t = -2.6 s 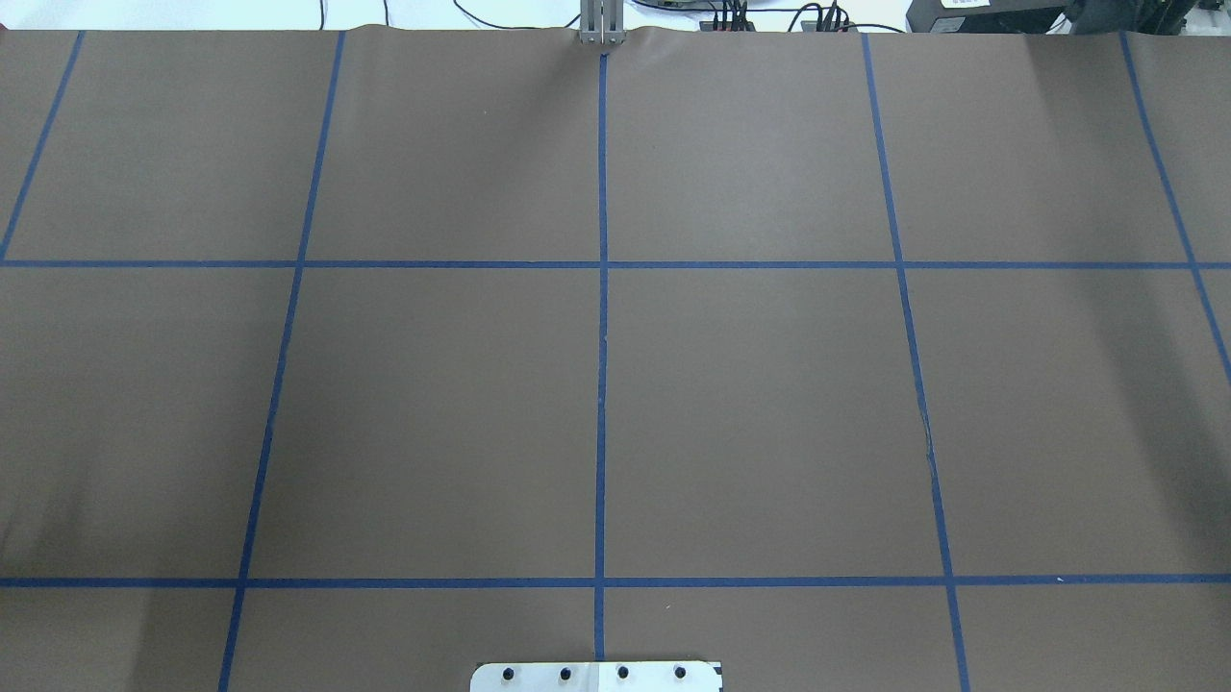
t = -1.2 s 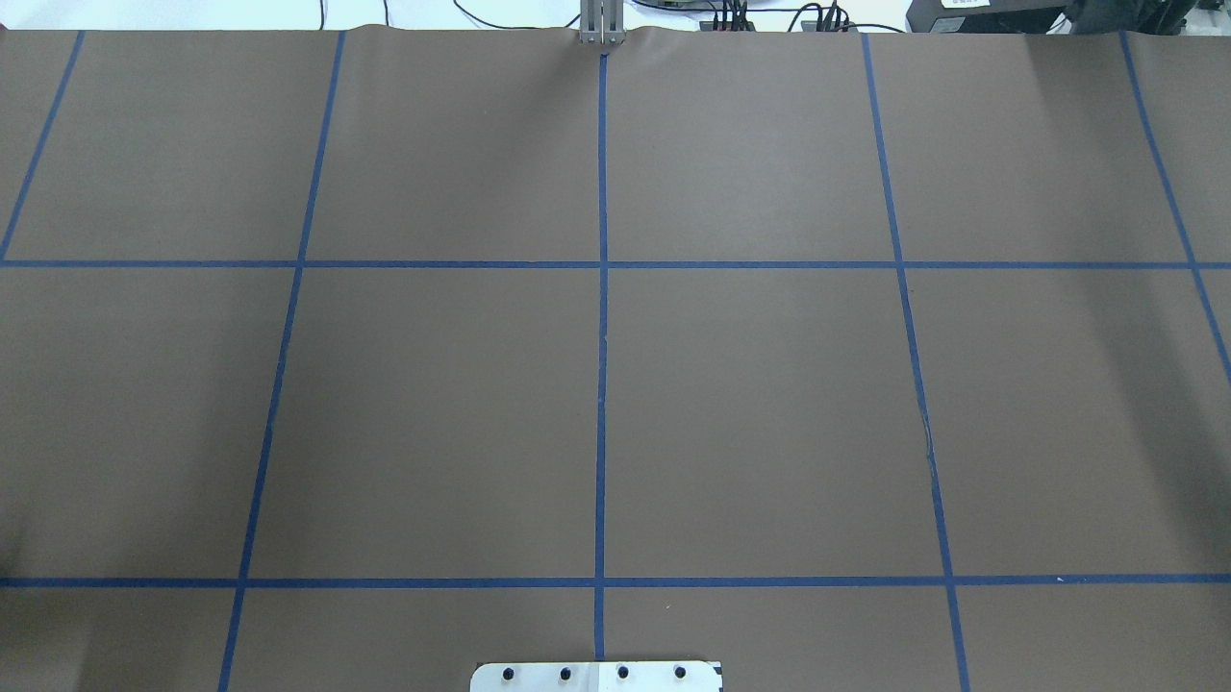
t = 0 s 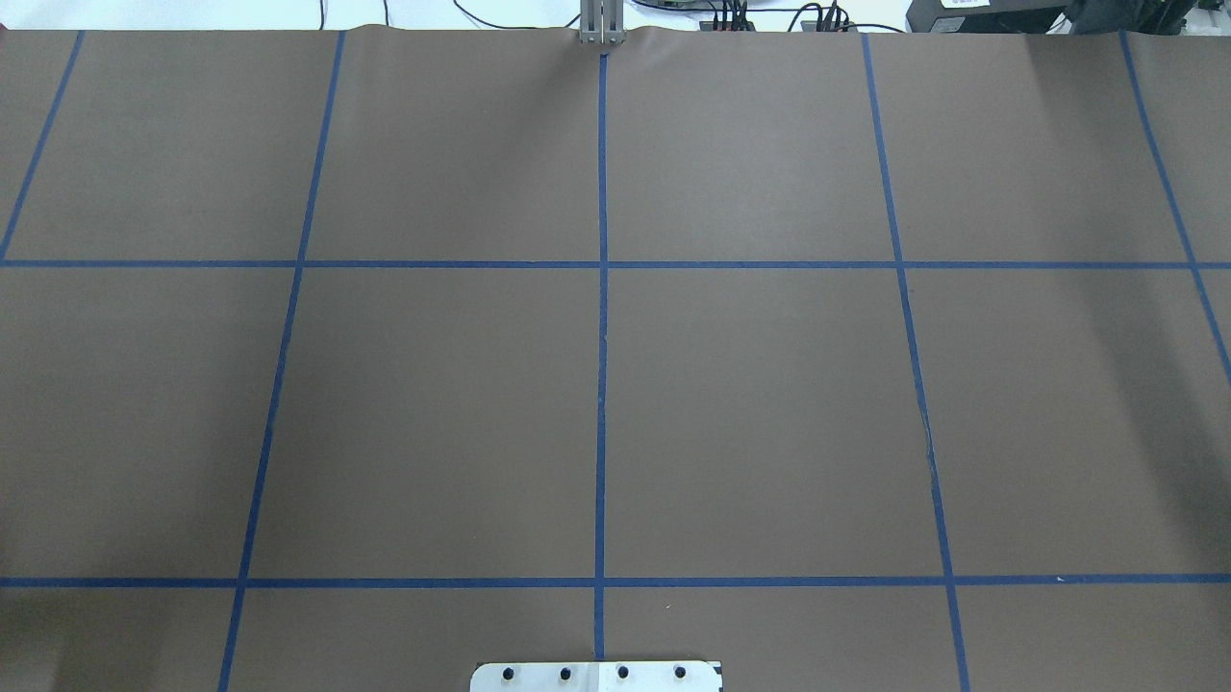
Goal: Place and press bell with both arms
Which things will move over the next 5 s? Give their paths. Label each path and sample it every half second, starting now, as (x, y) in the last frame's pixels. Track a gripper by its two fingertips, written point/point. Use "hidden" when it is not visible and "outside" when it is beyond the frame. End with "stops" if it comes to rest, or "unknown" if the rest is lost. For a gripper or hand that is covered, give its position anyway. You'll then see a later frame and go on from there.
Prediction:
light blue bell: hidden hidden hidden hidden hidden hidden hidden hidden (367, 169) (420, 187) (505, 218)
robot's left gripper: outside outside outside outside outside outside outside (25, 296)/(84, 266) (272, 180)/(331, 168) (428, 167)/(482, 169) (531, 209)/(579, 217)

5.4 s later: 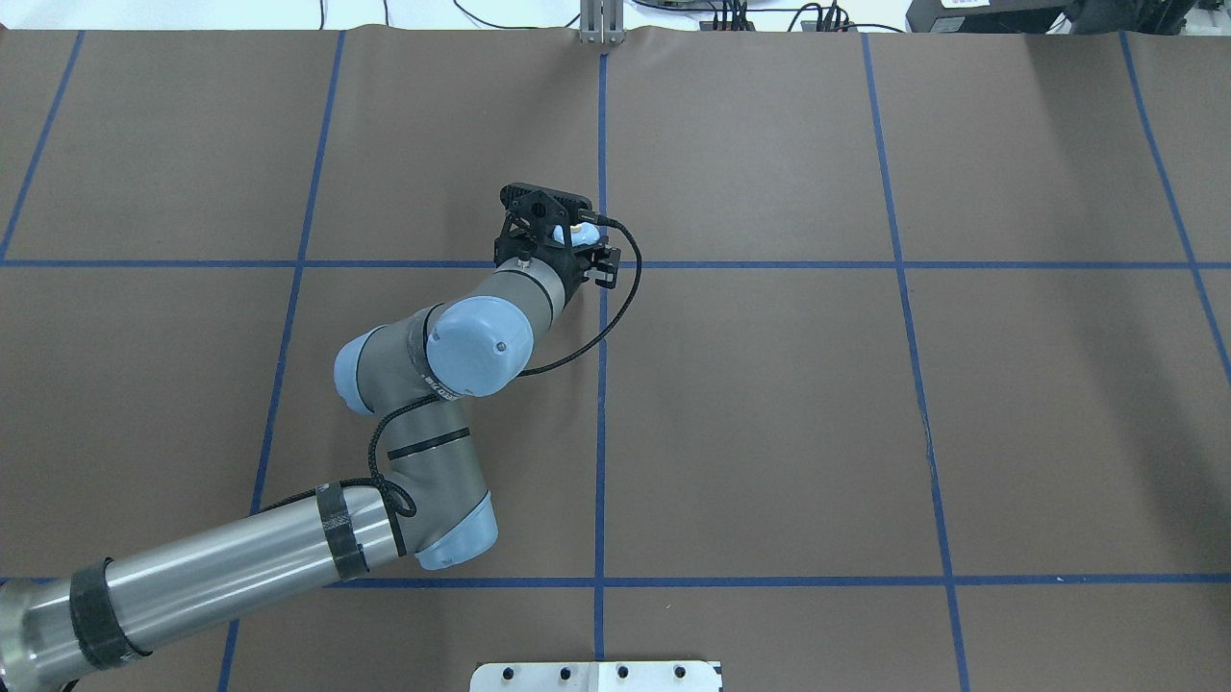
light blue bell: (575, 242) (588, 253) (595, 261) (602, 270) (598, 293) stops
robot's left gripper: (558, 232)/(604, 243) (570, 244)/(615, 256) (581, 249)/(625, 261) (583, 254)/(629, 267) (575, 255)/(638, 272) (575, 227)/(640, 243) (510, 164)/(576, 180) (379, 125)/(447, 145) (224, 130)/(292, 158) (144, 143)/(213, 175) (135, 146)/(204, 179)
robot's right gripper: outside outside outside outside outside outside (1148, 173)/(1223, 171) (894, 158)/(970, 165) (735, 178)/(796, 187) (660, 202)/(665, 202) (623, 245)/(623, 245)

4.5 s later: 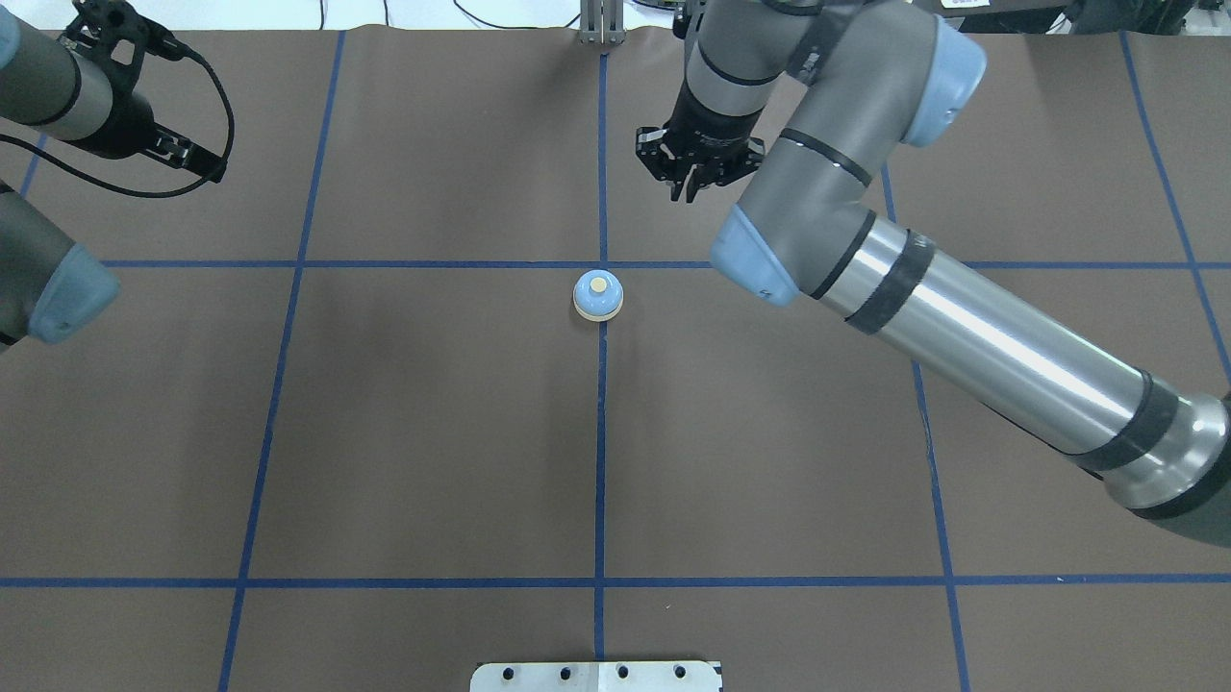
robot's left gripper: (146, 142)/(215, 174) (135, 146)/(204, 179) (136, 145)/(205, 179) (136, 146)/(205, 179) (136, 147)/(206, 180) (136, 147)/(206, 180) (136, 147)/(206, 180) (134, 148)/(204, 181) (66, 152)/(135, 186) outside outside
robot's right gripper: (665, 200)/(672, 201) (624, 242)/(624, 242) (613, 262)/(613, 262) (595, 261)/(595, 261) (596, 269)/(596, 269) (599, 275)/(599, 275) (595, 273)/(595, 273) (589, 232)/(593, 232) (701, 177)/(770, 175) (934, 176)/(1005, 164) (1181, 218)/outside

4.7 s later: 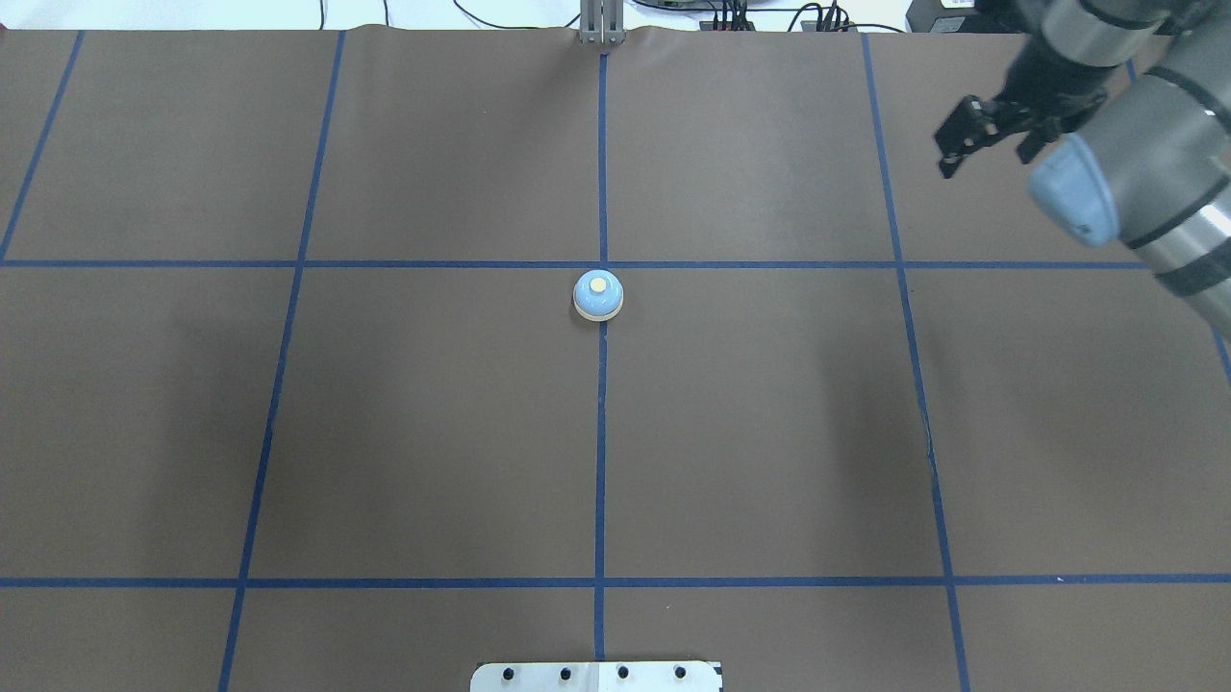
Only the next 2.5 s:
robot's right gripper: (1052, 184)/(1120, 169) outside outside outside outside outside

